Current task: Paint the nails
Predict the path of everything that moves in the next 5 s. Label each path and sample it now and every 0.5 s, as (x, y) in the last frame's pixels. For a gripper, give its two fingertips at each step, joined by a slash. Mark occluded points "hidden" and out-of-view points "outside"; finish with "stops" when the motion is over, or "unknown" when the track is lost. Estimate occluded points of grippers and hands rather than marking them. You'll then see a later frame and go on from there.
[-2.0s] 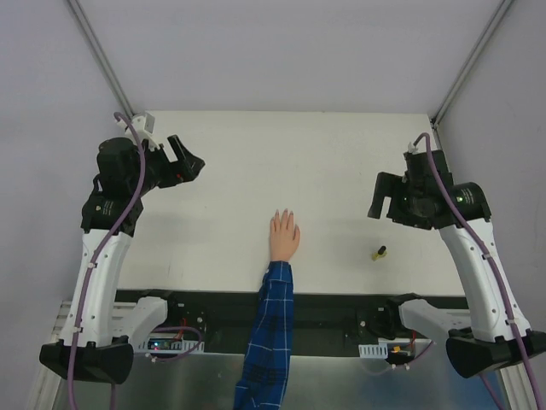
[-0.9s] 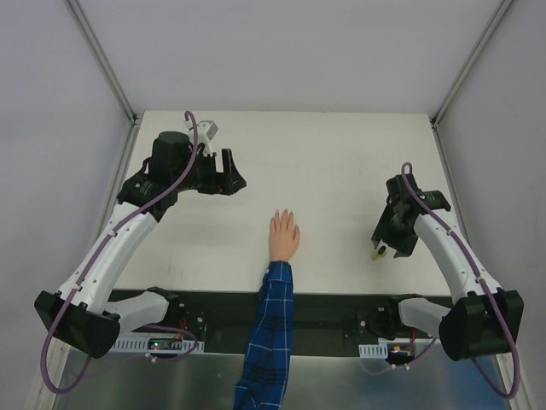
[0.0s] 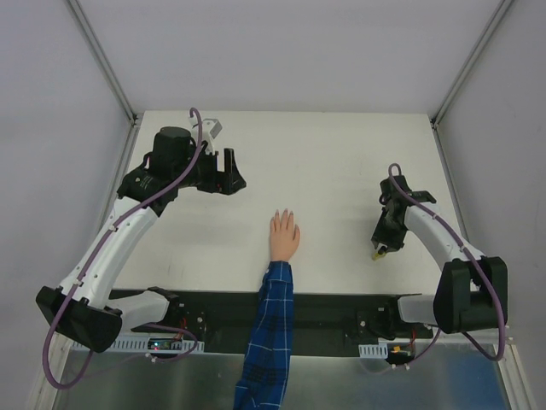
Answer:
yellow nail polish bottle: (379, 255) (360, 239) (322, 239) (291, 251) (279, 255) (273, 251) (271, 250) (269, 242) (264, 227) (258, 216) (257, 217)
black brush cap: (382, 249) (364, 233) (326, 233) (298, 246) (287, 250) (281, 247) (278, 247) (277, 238) (271, 222) (265, 211) (263, 211)
robot's left gripper: (223, 177)/(246, 182) (227, 180)/(246, 184) (254, 209)/(262, 218) (276, 228)/(272, 245) (277, 245)/(266, 265) (277, 251)/(270, 263) (276, 253)/(272, 260) (277, 249)/(276, 252) (272, 227)/(273, 231) (264, 215)/(265, 219) (262, 215)/(264, 219)
robot's right gripper: (377, 247)/(386, 251) (376, 246)/(378, 246) (324, 227)/(326, 225) (297, 250)/(298, 247) (287, 251)/(287, 247) (281, 246)/(281, 243) (278, 246)/(278, 243) (275, 244)/(279, 230) (271, 218)/(293, 210) (262, 209)/(276, 207) (257, 209)/(266, 208)

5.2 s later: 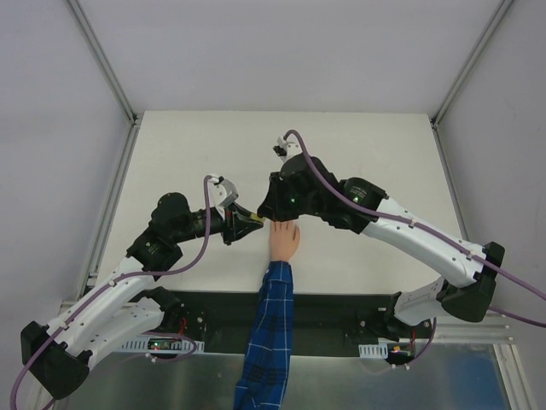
yellow nail polish bottle: (256, 218) (253, 256) (248, 240) (232, 205) (223, 199) (221, 200) (226, 212) (233, 234) (235, 236) (230, 218) (226, 207)
black brush cap: (262, 212) (259, 250) (253, 231) (235, 196) (226, 190) (224, 191) (228, 203) (234, 226) (237, 226) (234, 209) (230, 198)
robot's left gripper: (262, 218)/(263, 222) (258, 258)/(257, 263) (254, 238)/(254, 243) (233, 199)/(237, 203) (229, 195)/(233, 198) (229, 196)/(232, 199) (231, 204)/(234, 207) (243, 241)/(243, 246) (241, 238)/(242, 243) (239, 208)/(242, 211) (235, 206)/(239, 209)
robot's right gripper: (262, 210)/(263, 210) (256, 251)/(256, 248) (255, 251)/(263, 231) (240, 200)/(263, 191) (222, 193)/(239, 188) (223, 187)/(236, 184) (225, 193)/(227, 192) (230, 236)/(230, 233) (232, 240)/(239, 222) (227, 199)/(248, 190) (231, 199)/(232, 198)

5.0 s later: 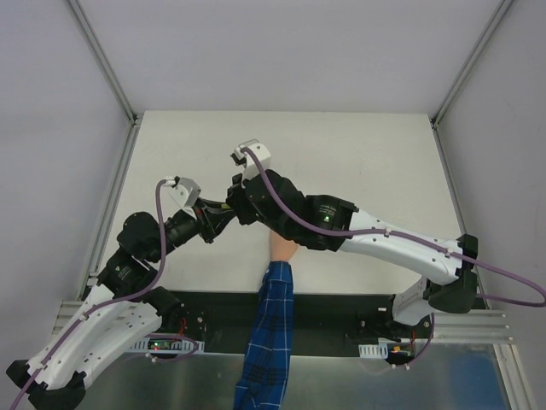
yellow nail polish bottle: (226, 207) (228, 211) (230, 216) (226, 210) (221, 204) (220, 208) (225, 221) (228, 227) (218, 204) hidden (227, 217)
black brush cap: (229, 198) (231, 203) (232, 207) (227, 200) (222, 194) (220, 199) (225, 212) (228, 218) (219, 193) hidden (228, 208)
robot's left gripper: (235, 205)/(238, 208) (248, 251)/(248, 256) (245, 231)/(246, 235) (231, 203)/(234, 207) (228, 201)/(231, 204) (229, 202)/(232, 205) (239, 245)/(239, 251) (234, 223)/(236, 229) (224, 199)/(227, 202) (226, 198)/(230, 202) (235, 210)/(238, 214)
robot's right gripper: (231, 198)/(232, 198) (243, 244)/(243, 242) (240, 243)/(245, 227) (230, 216)/(248, 200) (217, 199)/(237, 188) (219, 192)/(221, 191) (222, 241)/(221, 236) (225, 242)/(233, 213) (222, 197)/(246, 182) (214, 196)/(230, 187) (226, 204)/(228, 202)

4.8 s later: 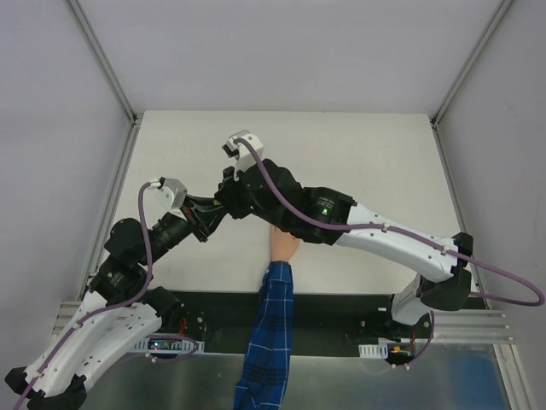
yellow nail polish bottle: (218, 202) (242, 240) (241, 236) (232, 224) (228, 217) (229, 227) (235, 251) (232, 232) (229, 220) (227, 220) (229, 229)
black brush cap: (219, 195) (242, 230) (241, 227) (232, 215) (227, 207) (227, 218) (232, 243) (232, 223) (229, 211) (228, 209) (229, 220)
robot's left gripper: (228, 200)/(231, 203) (250, 236)/(250, 241) (248, 237)/(248, 242) (238, 221)/(240, 226) (233, 214)/(236, 218) (235, 215)/(238, 220) (240, 255)/(239, 261) (238, 229)/(239, 234) (235, 217)/(237, 222) (234, 215)/(236, 219) (244, 237)/(245, 242)
robot's right gripper: (220, 192)/(222, 191) (237, 232)/(237, 229) (236, 246)/(237, 227) (242, 213)/(259, 195) (221, 198)/(239, 187) (222, 207)/(224, 205) (224, 254)/(223, 249) (224, 250)/(230, 223) (230, 227)/(248, 207) (219, 211)/(234, 200) (228, 233)/(229, 230)

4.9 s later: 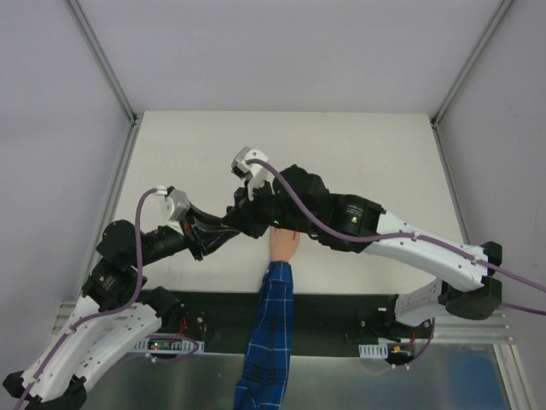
yellow nail polish bottle: (229, 225) (233, 245) (230, 233) hidden (236, 247) (236, 245) (230, 228) (228, 222) (228, 222) (230, 228) (233, 241)
black brush cap: (229, 216) (232, 237) (230, 225) (227, 213) (234, 236) (235, 239) (230, 219) (228, 214) (229, 214) (231, 220) (235, 233)
robot's left gripper: (238, 224)/(240, 229) (245, 254)/(244, 260) (239, 231)/(241, 237) (235, 219)/(238, 223) (241, 235)/(242, 240) (243, 250)/(243, 256) (235, 221)/(238, 226) (236, 219)/(238, 224) (236, 220)/(239, 224) (238, 224)/(240, 229) (241, 239)/(242, 245)
robot's right gripper: (224, 218)/(226, 215) (227, 253)/(227, 248) (226, 252)/(236, 221) (218, 215)/(234, 198) (227, 228)/(228, 225) (226, 263)/(227, 239) (234, 219)/(251, 198) (220, 213)/(235, 199) (223, 215)/(233, 205) (228, 214)/(232, 210) (232, 229)/(234, 224)

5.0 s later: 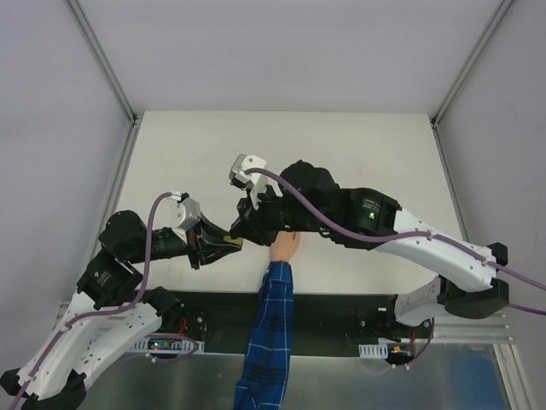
yellow nail polish bottle: (233, 240) (232, 263) (231, 276) (232, 273) (232, 270) (233, 265) (235, 265) (234, 263) stops
black brush cap: (235, 232) (234, 257) (233, 270) (234, 267) (234, 264) (234, 258) (236, 259) (237, 256) (236, 253) stops
robot's left gripper: (241, 239)/(242, 245) (240, 265)/(239, 271) (239, 279)/(237, 285) (241, 274)/(239, 280) (241, 273)/(239, 279) (241, 263)/(240, 270) (243, 263)/(242, 269) (242, 262)/(241, 268) stops
robot's right gripper: (232, 229)/(234, 224) (230, 255)/(231, 250) (231, 270)/(230, 264) (232, 264)/(232, 259) (233, 262)/(232, 257) (232, 252)/(233, 247) (234, 255)/(234, 250) (235, 252)/(235, 247) stops

